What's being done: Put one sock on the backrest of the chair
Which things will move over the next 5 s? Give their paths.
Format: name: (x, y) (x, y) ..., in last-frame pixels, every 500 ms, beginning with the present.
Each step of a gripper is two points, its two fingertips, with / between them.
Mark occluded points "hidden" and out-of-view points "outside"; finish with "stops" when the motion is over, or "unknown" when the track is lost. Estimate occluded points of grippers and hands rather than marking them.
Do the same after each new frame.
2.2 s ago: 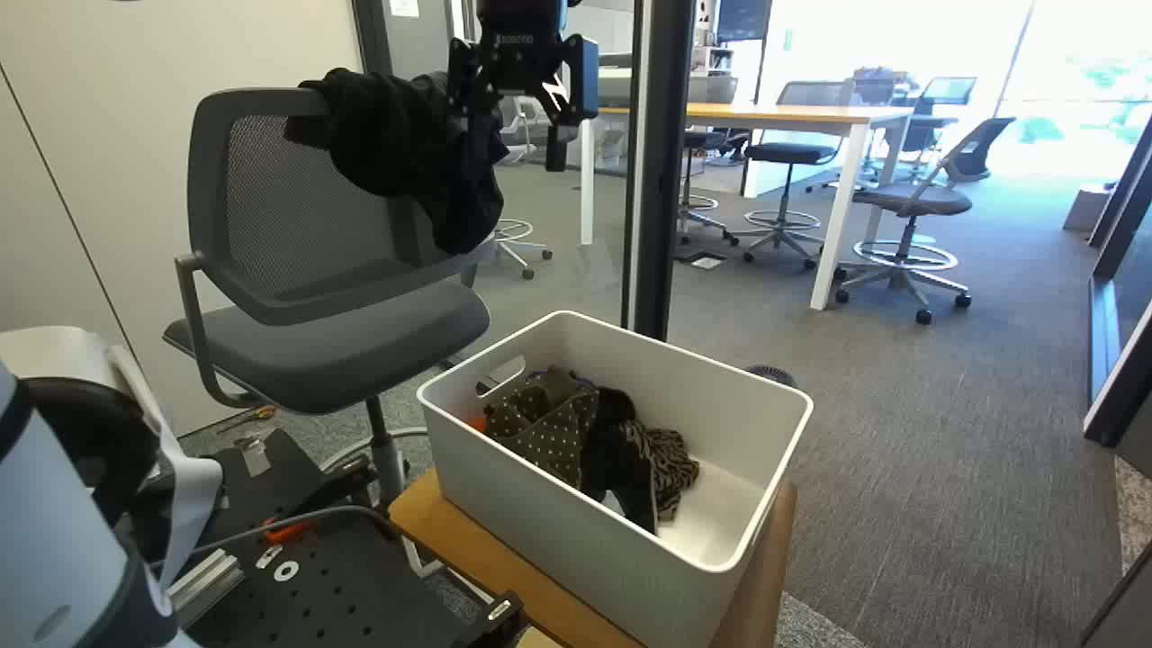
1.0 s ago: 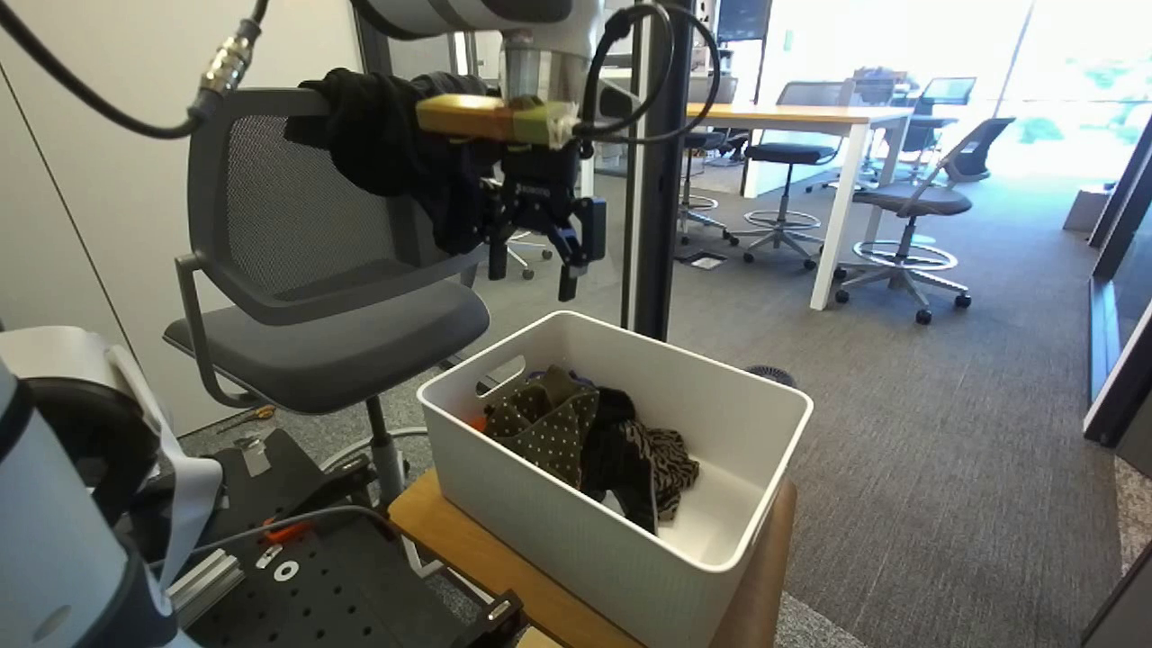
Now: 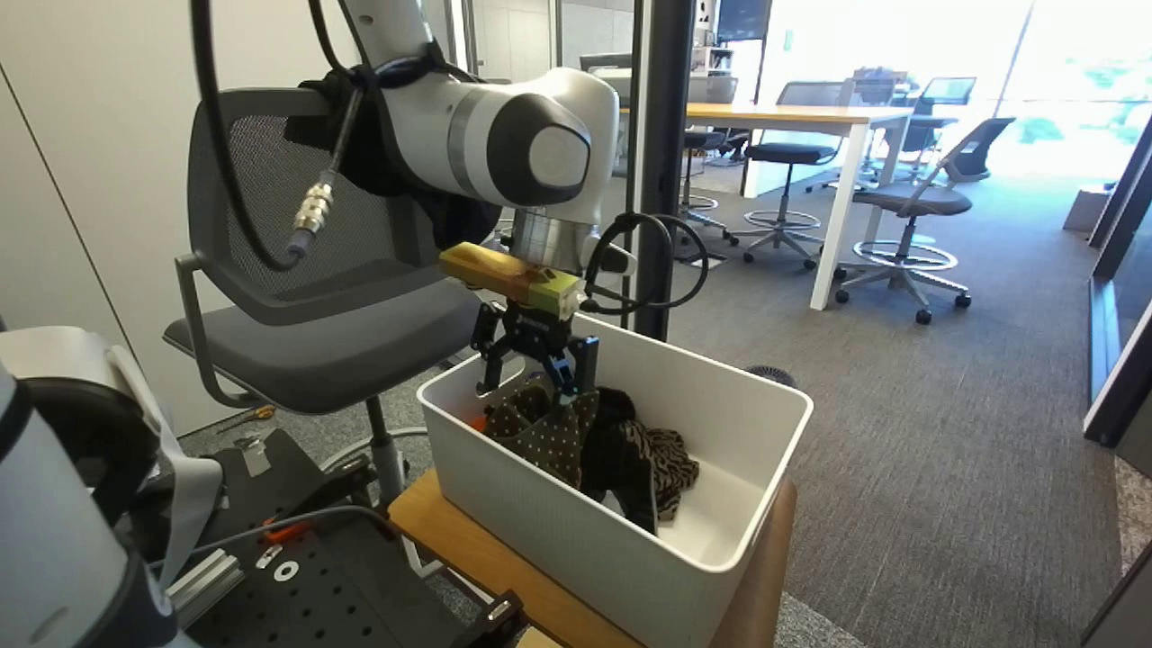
olive polka-dot sock: (554, 425) (554, 425) (554, 425) (555, 429) (557, 430) (562, 410) (566, 389) (551, 300) (511, 132) (455, 76) (432, 92)
gripper: (553, 421)/(493, 392) (550, 430)/(491, 399) (557, 458)/(499, 426) (566, 477)/(510, 443) (557, 480)/(533, 464) (553, 477)/(546, 472) (567, 450)/(560, 444) (594, 312)/(585, 308) (523, 129)/(513, 126) (430, 35)/(425, 34) (400, 77)/(395, 76)

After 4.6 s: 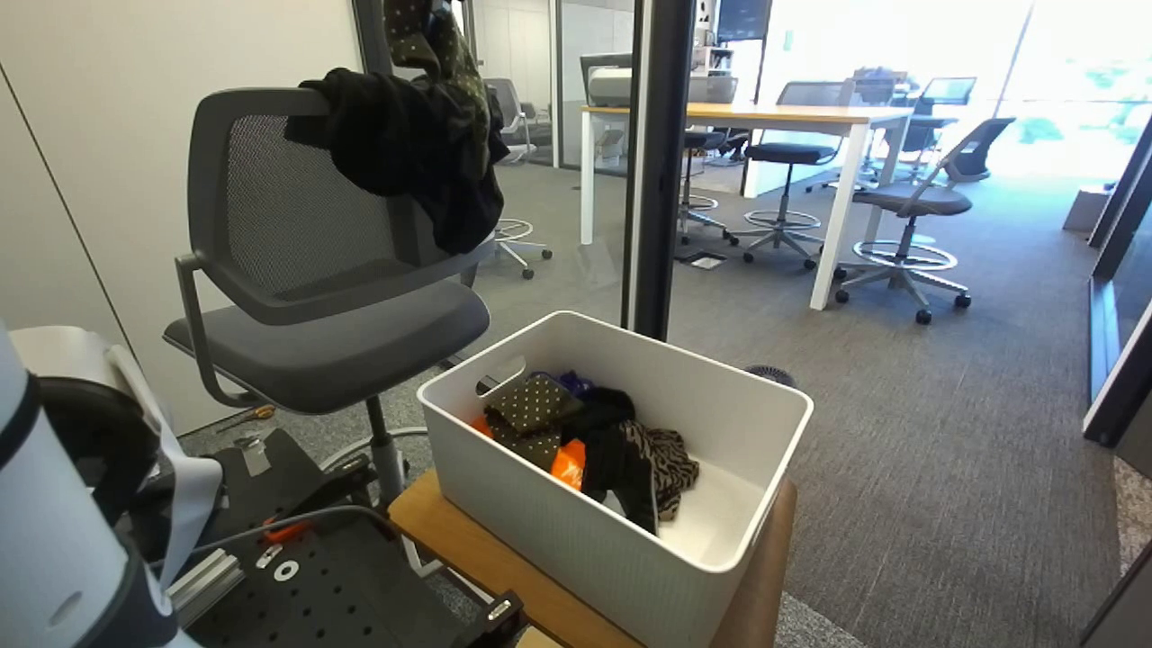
olive polka-dot sock: (443, 68) (428, 95) (398, 85) (399, 85) (400, 86) (402, 90) (405, 101) (407, 108) stops
gripper: (425, 41)/(419, 40) (389, 81)/(384, 80) (350, 63)/(346, 62) (337, 45)/(333, 44) (351, 46)/(341, 44) (376, 28)/(327, 20) (392, 22)/(325, 12) (425, 13)/(358, 8) outside outside outside

